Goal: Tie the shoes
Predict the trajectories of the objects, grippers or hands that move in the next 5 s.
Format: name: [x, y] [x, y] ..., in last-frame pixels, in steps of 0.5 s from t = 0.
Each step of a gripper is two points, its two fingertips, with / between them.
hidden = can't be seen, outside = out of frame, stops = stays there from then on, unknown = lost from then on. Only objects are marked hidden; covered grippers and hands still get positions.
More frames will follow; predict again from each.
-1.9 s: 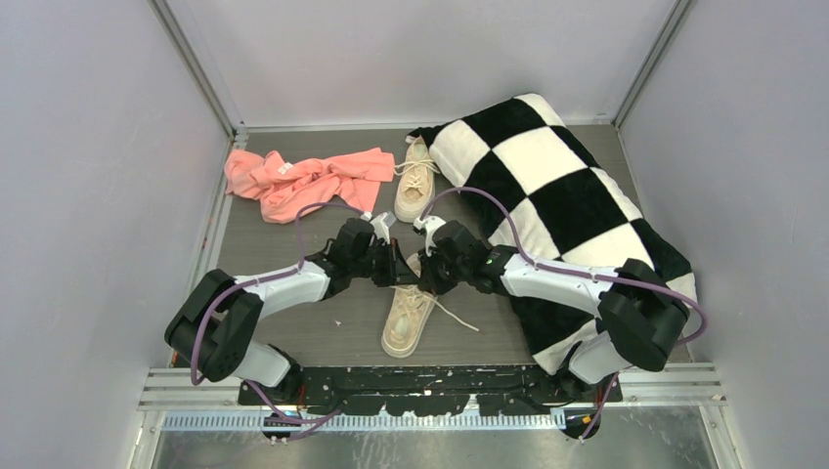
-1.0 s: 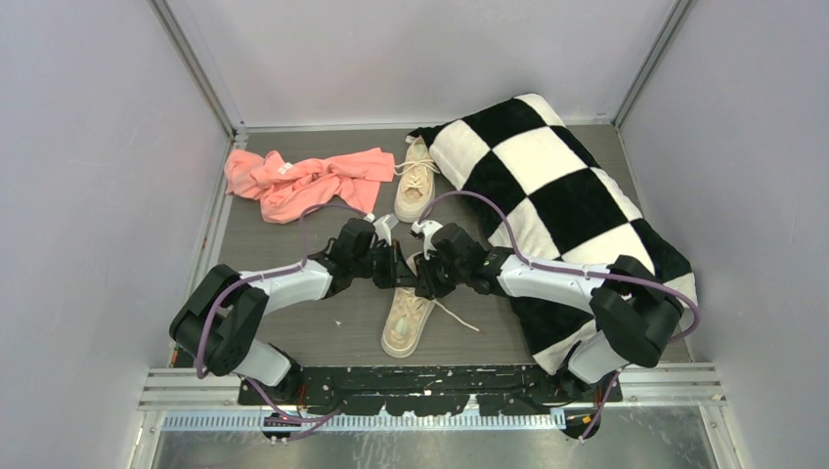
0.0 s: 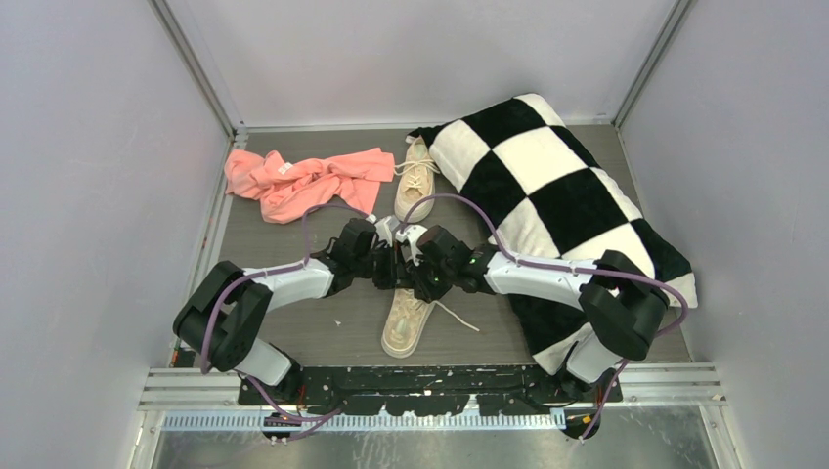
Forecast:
robot's left gripper: [419, 286]/[420, 286] [418, 285]/[419, 285] [419, 285]/[420, 285] [419, 282]/[420, 282] [413, 278]/[414, 278] [409, 281]/[412, 280] [408, 274]/[416, 273] [418, 268]/[427, 266] [423, 274]/[428, 273] [424, 275]/[425, 275] [411, 271]/[411, 271]

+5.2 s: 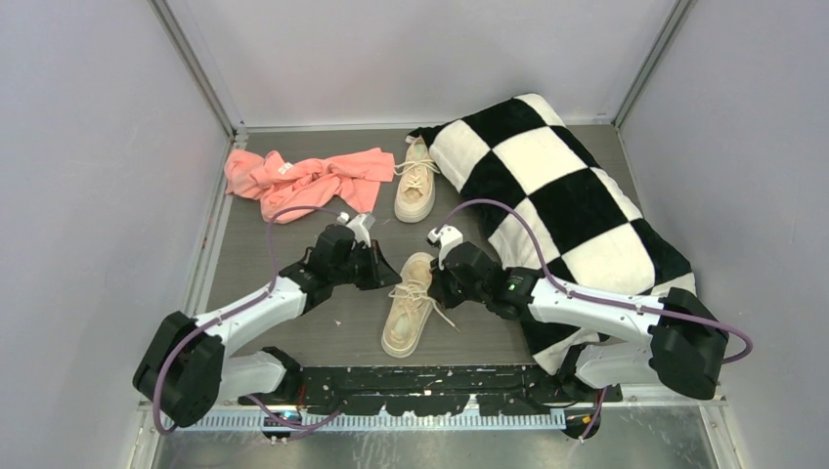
robot's left gripper: [399, 278]/[400, 278] [385, 287]/[386, 287] [377, 287]/[378, 287] [375, 287]/[376, 286] [369, 296]/[370, 296] [370, 279]/[371, 279] [376, 285]/[376, 284] stops
robot's right gripper: [431, 291]/[431, 291] [434, 298]/[435, 298] [436, 301]/[436, 301] [440, 305]/[440, 305] [446, 309]/[446, 309] [443, 295]/[447, 294] [404, 312]/[415, 297] [394, 304]/[403, 287] [393, 296]/[406, 278] [390, 300]/[408, 285] [388, 297]/[399, 288]

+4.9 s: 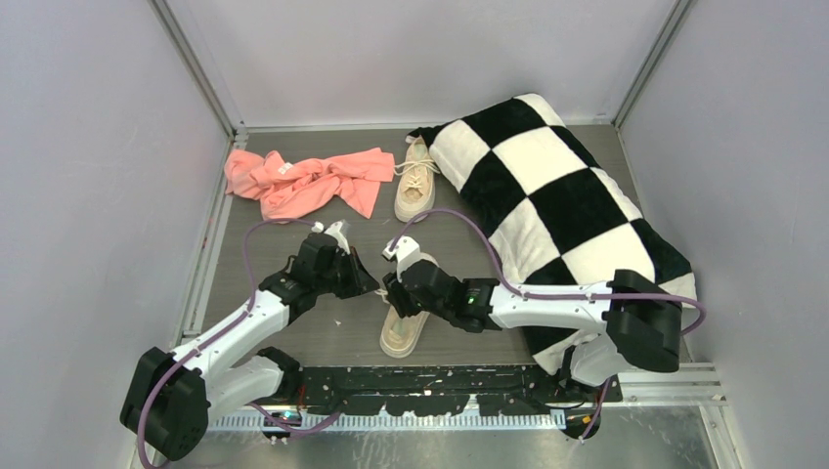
robot's left gripper: [376, 284]/[377, 284] [376, 284]/[377, 284] [375, 285]/[375, 284] [372, 289]/[373, 289] [374, 270]/[375, 270] [371, 286]/[372, 286] [362, 293]/[363, 293] [358, 275]/[359, 274] [358, 283]/[359, 283] [358, 288]/[358, 287] [356, 291]/[356, 291]
robot's right gripper: [389, 298]/[400, 288] [395, 290]/[396, 289] [406, 287]/[406, 287] [422, 300]/[422, 300] [427, 289]/[427, 288] [431, 298]/[432, 298] [428, 301]/[428, 301] [427, 291]/[427, 291] [429, 297]/[429, 297] stops

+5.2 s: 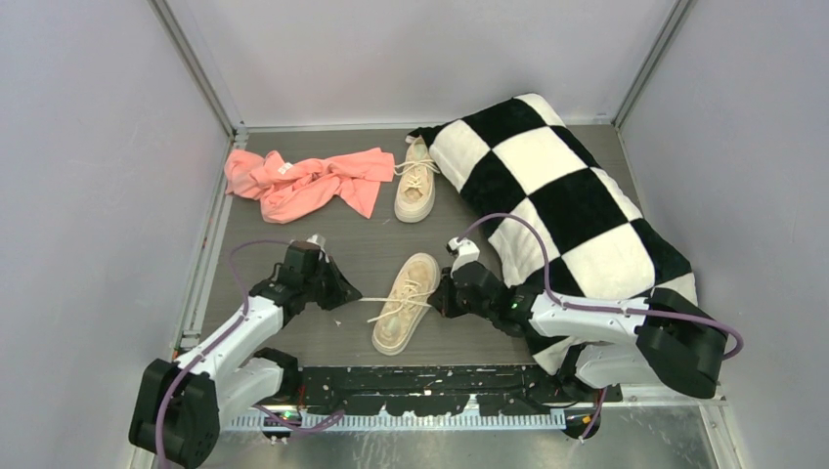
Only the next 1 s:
robot's left gripper: [356, 294]/[357, 294] [339, 292]/[340, 292] [339, 269]/[349, 264]
robot's right gripper: [433, 299]/[434, 299] [452, 309]/[452, 309] [440, 275]/[477, 267]

